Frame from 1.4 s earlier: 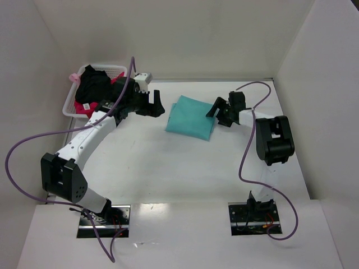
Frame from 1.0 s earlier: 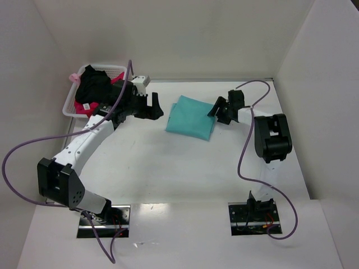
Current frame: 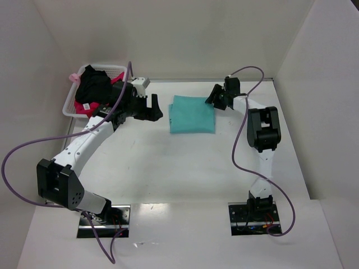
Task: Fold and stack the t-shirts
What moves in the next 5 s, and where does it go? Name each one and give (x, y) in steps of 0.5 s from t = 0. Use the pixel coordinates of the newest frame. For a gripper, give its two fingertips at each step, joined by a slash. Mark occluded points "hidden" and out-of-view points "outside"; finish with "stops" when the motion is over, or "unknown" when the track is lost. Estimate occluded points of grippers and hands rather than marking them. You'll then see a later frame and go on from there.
folded teal t-shirt: (192, 115) (192, 115) (192, 115) (192, 115) (195, 114) (212, 109) (236, 100) (248, 99) (252, 99) stops
robot's right gripper: (206, 102)/(213, 106) (205, 107)/(217, 112) (205, 112)/(215, 116) (206, 114)/(210, 116) (208, 115)/(208, 115) (228, 108)/(228, 108) (252, 101)/(252, 101) (266, 101)/(266, 101) (267, 98)/(275, 99) (248, 85)/(265, 87) (231, 104)/(247, 108)

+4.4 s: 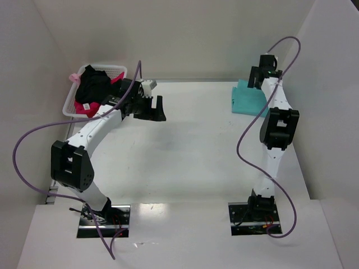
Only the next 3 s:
robot's left gripper: (150, 117)/(165, 119) (149, 111)/(164, 113) (147, 112)/(162, 114) (147, 113)/(163, 115) (147, 113)/(163, 115) (146, 110)/(162, 112) (134, 102)/(152, 105)
robot's right gripper: (254, 87)/(271, 90) (231, 102)/(246, 106) (235, 107)/(250, 112) (240, 106)/(255, 109) (243, 106)/(259, 110) (238, 82)/(253, 89) (239, 81)/(256, 87)

